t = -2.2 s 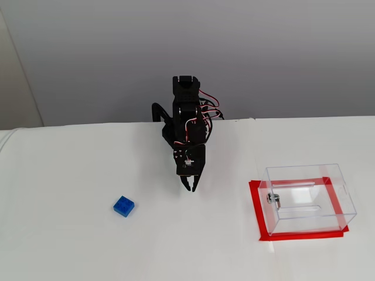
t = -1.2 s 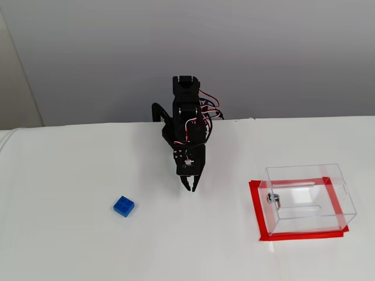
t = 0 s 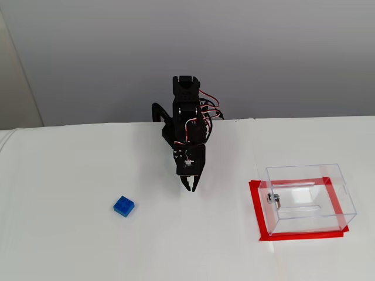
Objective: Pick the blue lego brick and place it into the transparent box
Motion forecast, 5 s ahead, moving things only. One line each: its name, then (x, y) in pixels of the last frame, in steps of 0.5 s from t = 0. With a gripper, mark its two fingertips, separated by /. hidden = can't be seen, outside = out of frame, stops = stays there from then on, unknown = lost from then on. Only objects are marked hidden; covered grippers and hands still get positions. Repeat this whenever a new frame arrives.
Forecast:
black gripper: (189, 190)/(193, 191) (189, 190)/(193, 191) (189, 190)/(193, 191) (189, 190)/(193, 191) (189, 190)/(193, 191) (189, 190)/(193, 191) (187, 190)/(191, 191) (178, 191)/(182, 192) (168, 192)/(171, 194) (156, 183)/(159, 185) (138, 176)/(141, 179)

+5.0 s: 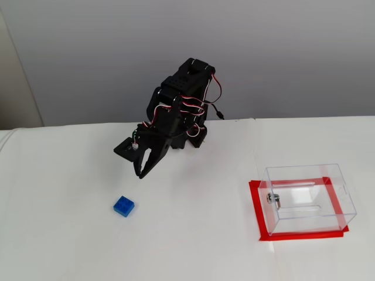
black gripper: (138, 176)/(141, 179) (123, 174)/(133, 181) (115, 178)/(130, 187) (109, 185)/(129, 195) (103, 191)/(128, 203) (106, 194)/(131, 206) (109, 197)/(134, 209) (115, 201)/(134, 210) (118, 203)/(134, 210) stops

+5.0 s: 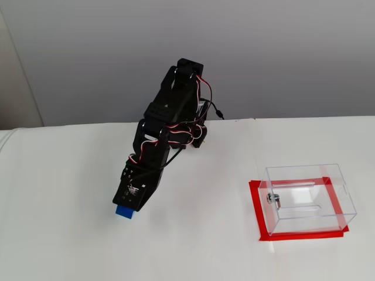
blue lego brick: (125, 210) (140, 193) (180, 177) (232, 168) (275, 156) (301, 155) (312, 163) (313, 168) (307, 183) (296, 208) (296, 208)
black gripper: (117, 204)/(135, 210) (130, 193)/(151, 198) (167, 182)/(189, 182) (220, 177)/(239, 169) (265, 167)/(276, 155) (293, 167)/(300, 153) (304, 174)/(311, 161) (305, 179)/(312, 166) (305, 180)/(312, 166) (304, 181)/(312, 167) (308, 171)/(312, 165)

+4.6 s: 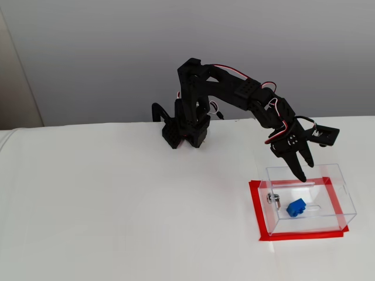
black gripper: (304, 181)/(312, 167) (309, 169)/(312, 165) (288, 163)/(292, 162) (229, 162)/(233, 162) (202, 175)/(206, 176) (195, 187)/(199, 188) (193, 189)/(196, 190) stops

